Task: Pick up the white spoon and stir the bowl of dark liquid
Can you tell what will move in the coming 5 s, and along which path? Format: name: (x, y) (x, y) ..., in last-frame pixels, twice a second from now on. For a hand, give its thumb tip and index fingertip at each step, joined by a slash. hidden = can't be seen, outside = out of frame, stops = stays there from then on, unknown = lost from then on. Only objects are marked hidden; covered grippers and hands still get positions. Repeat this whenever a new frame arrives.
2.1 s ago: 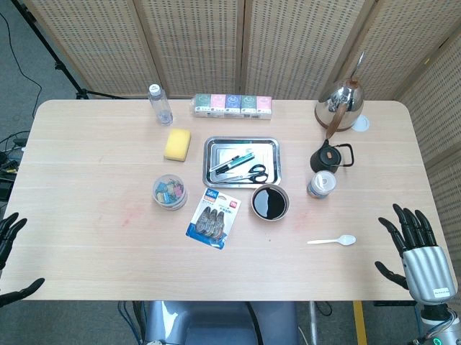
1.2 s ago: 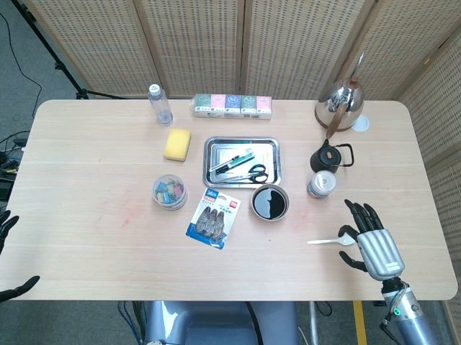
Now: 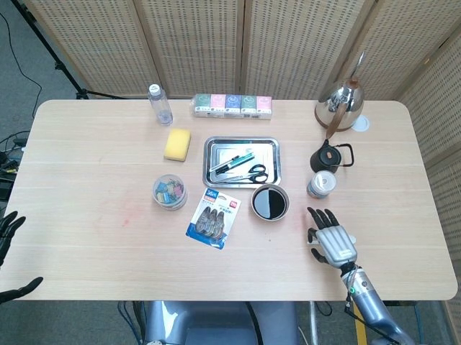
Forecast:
white plastic spoon: (333, 241) (333, 241) (333, 241) (333, 240) (331, 236) (320, 233) (286, 222) (262, 209) (255, 203) (263, 205) (268, 210)
left hand: (43, 278)/(25, 217) (43, 278)/(26, 217) (43, 278)/(27, 217) (44, 278)/(27, 217) (44, 277)/(27, 217) (42, 277)/(25, 216) (41, 274)/(23, 214) (42, 271)/(24, 210) (45, 268)/(27, 208) (47, 268)/(30, 208) (49, 268)/(33, 208)
right hand: (312, 249)/(310, 241) (314, 246)/(312, 239) (313, 245)/(312, 239) (316, 245)/(315, 239) (315, 244)/(313, 239) (306, 241)/(304, 236) (275, 228)/(273, 222) (252, 211)/(251, 205) (245, 204)/(244, 199) (253, 207)/(253, 202) (259, 212)/(258, 207)

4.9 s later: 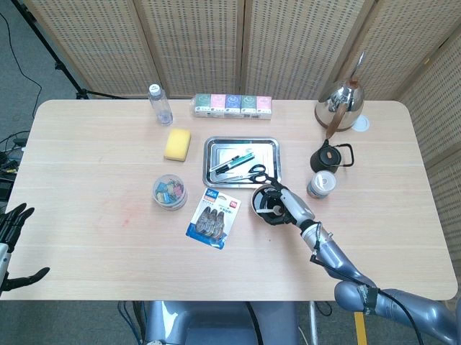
white plastic spoon: (271, 211) (258, 206) (267, 199) (261, 208) (264, 195) (271, 208) (260, 206) (271, 205) (269, 205) (266, 201) (274, 206)
right hand: (261, 213)/(261, 208) (249, 208)/(248, 203) (256, 200)/(256, 195) (252, 209)/(251, 204) (256, 196)/(255, 190) (261, 210)/(261, 205) (251, 208)/(250, 203) (263, 206)/(262, 200) (260, 206)/(260, 201) (258, 202)/(258, 197) (267, 209)/(268, 202)

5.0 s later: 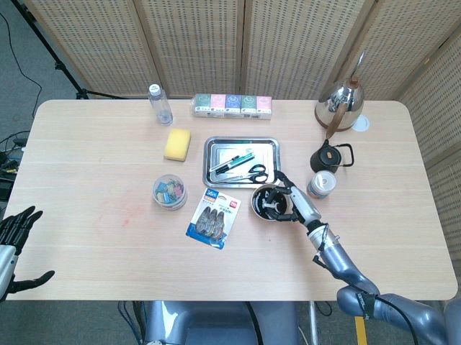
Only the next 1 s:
white plastic spoon: (274, 206) (269, 198) (264, 211)
right hand: (267, 209)/(268, 202) (261, 200)/(261, 192) (262, 216)/(264, 185)

